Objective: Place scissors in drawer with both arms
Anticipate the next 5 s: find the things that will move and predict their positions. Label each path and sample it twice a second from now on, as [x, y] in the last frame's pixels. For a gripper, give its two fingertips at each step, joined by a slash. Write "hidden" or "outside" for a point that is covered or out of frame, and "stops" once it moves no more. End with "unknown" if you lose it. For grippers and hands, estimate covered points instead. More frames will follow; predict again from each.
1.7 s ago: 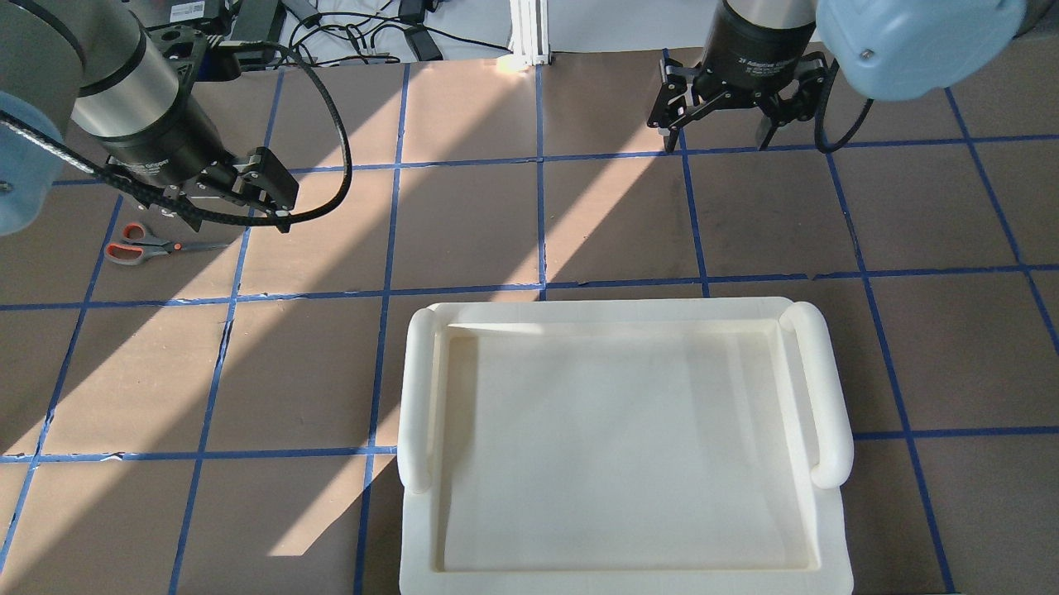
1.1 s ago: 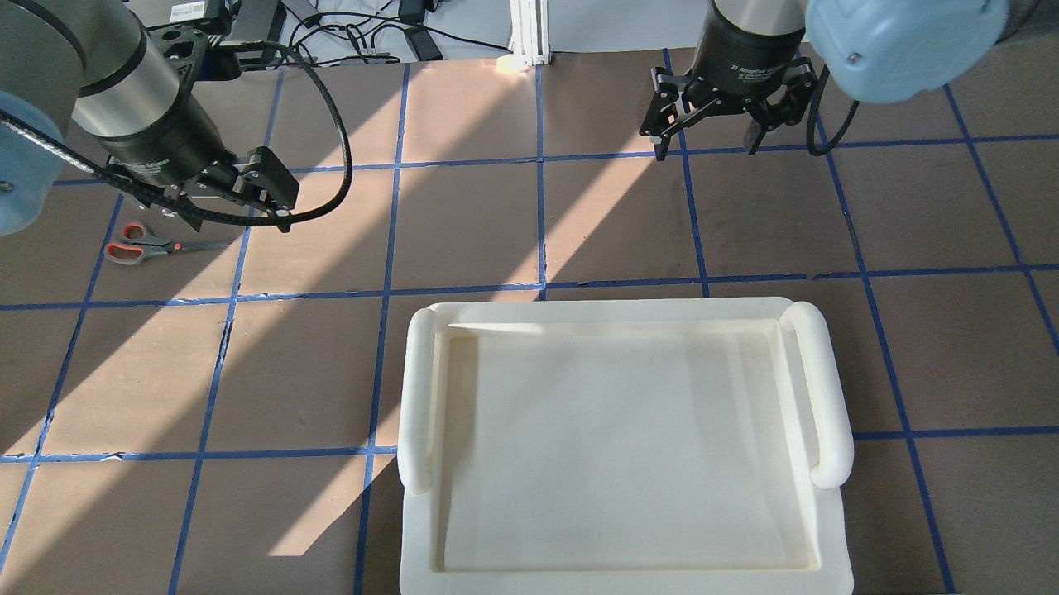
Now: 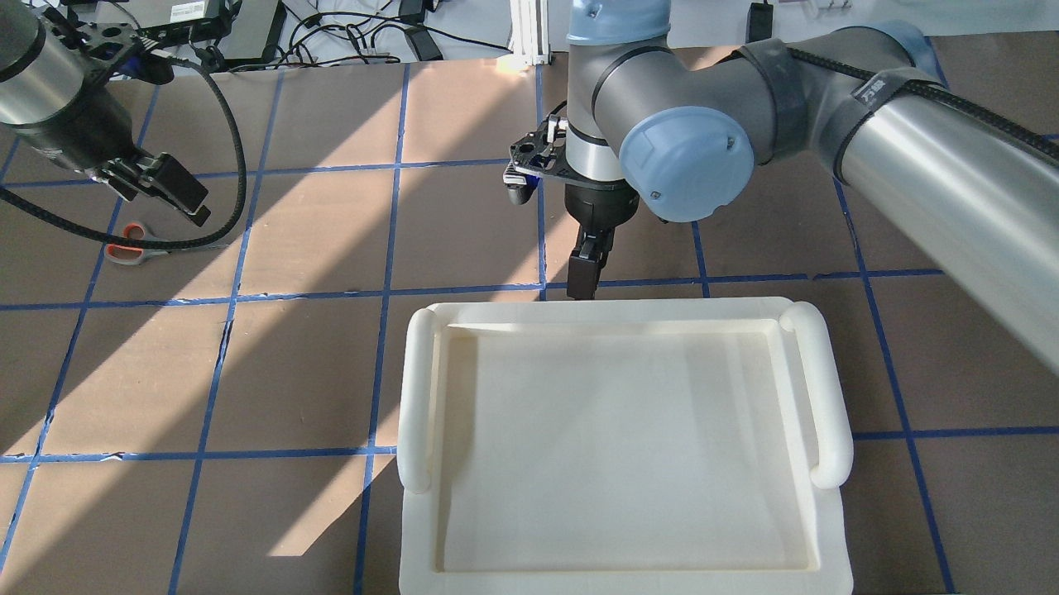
wooden drawer with white handle: hidden hidden hidden hidden hidden hidden [589, 361] [589, 351] [588, 341] [584, 326] [586, 305]
robot's left gripper: [141, 196]/[206, 219] [100, 198]/[145, 233] [87, 210]/[110, 254] [111, 214]/[116, 263] [136, 209]/[135, 256] [151, 218]/[147, 259] [160, 227]/[156, 267] [164, 229]/[160, 267] [168, 231]/[163, 267] [169, 240]/[167, 258] [169, 229]/[166, 247]
robot's right gripper: [586, 302]/[606, 250] [587, 306]/[589, 251] [590, 314]/[588, 260] [595, 328]/[592, 276] [585, 318]/[583, 266] [579, 303]/[577, 250] [581, 288]/[578, 234] [580, 274]/[578, 221] [580, 268]/[577, 214] [575, 253]/[571, 199] [578, 231]/[576, 176]

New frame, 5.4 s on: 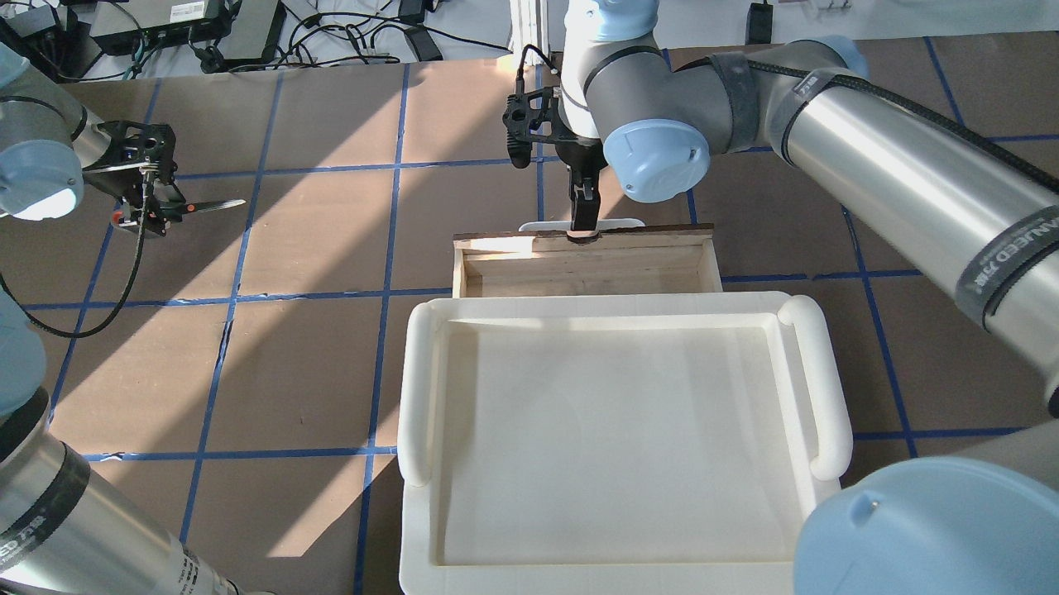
orange-handled scissors: [170, 210] [173, 198] [169, 192] [169, 191] [212, 182] [304, 172] [400, 196] [488, 240] [528, 271] [538, 283] [544, 291]
robot's left gripper: [185, 206]/[182, 224] [191, 191]/[187, 211] [181, 184]/[177, 205] [181, 187]/[178, 207] [223, 176]/[221, 197] [321, 168]/[320, 190] [423, 188]/[425, 210] [507, 233]/[510, 256] [537, 271]/[539, 294] [550, 283]/[552, 306] [551, 285]/[555, 310]
robot's right gripper: [579, 225]/[576, 171] [577, 217]/[575, 163] [581, 207]/[580, 153] [623, 178]/[633, 124] [680, 147]/[722, 99] [700, 142]/[781, 118] [741, 197]/[836, 172] [736, 189]/[828, 165] [731, 176]/[821, 153] stops

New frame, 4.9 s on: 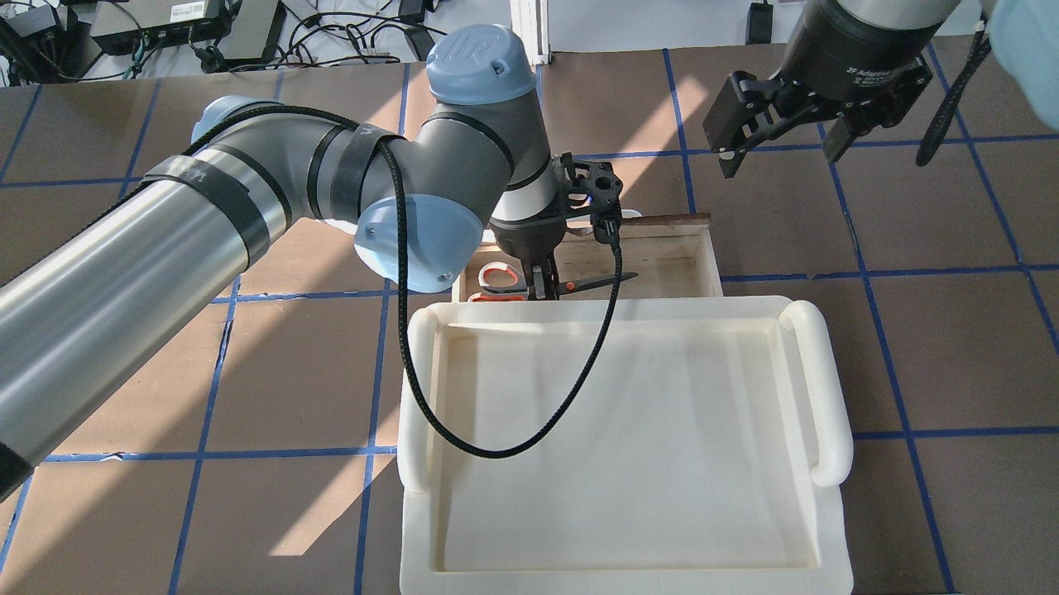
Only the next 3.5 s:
robot's left gripper: [551, 286]/[554, 309] [548, 267]/[558, 312] [517, 221]/[546, 264] [424, 170]/[480, 195] [289, 153]/[365, 158] [232, 163]/[310, 160] [218, 192]/[299, 181] [213, 202]/[297, 190]

